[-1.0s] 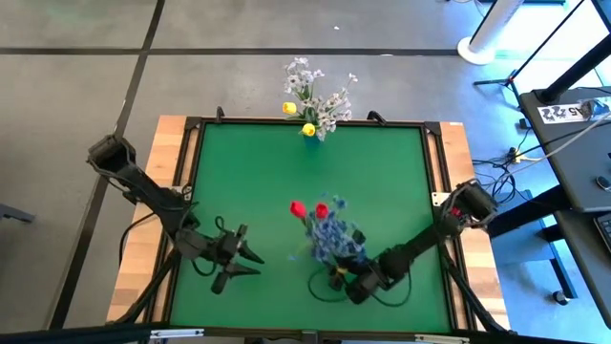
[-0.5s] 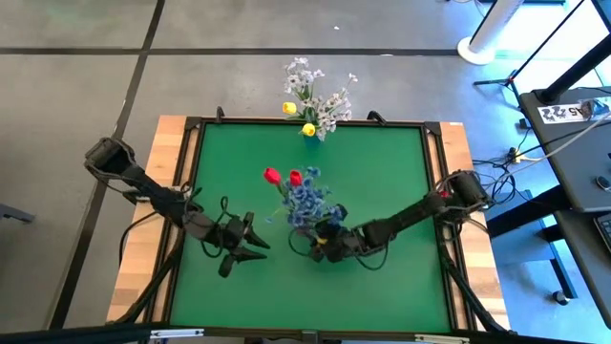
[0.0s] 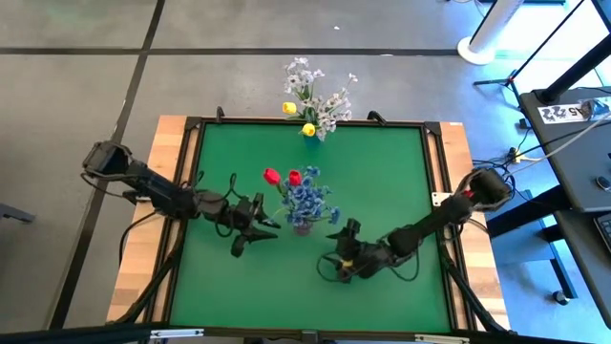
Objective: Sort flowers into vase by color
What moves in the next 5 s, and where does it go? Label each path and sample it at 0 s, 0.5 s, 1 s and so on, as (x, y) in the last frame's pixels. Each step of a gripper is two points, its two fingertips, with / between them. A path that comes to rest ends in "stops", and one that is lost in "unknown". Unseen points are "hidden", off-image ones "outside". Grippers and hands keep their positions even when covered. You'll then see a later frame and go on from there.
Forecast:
robot's left gripper: (280, 229)/(277, 237) (262, 201)/(259, 208) (248, 193)/(246, 201) (246, 189)/(245, 197) stops
robot's right gripper: (322, 256)/(326, 237) (357, 226)/(359, 207) (383, 203)/(385, 183) (365, 165)/(366, 157) (386, 164)/(386, 163) (386, 167)/(386, 167) (381, 174)/(381, 173) stops

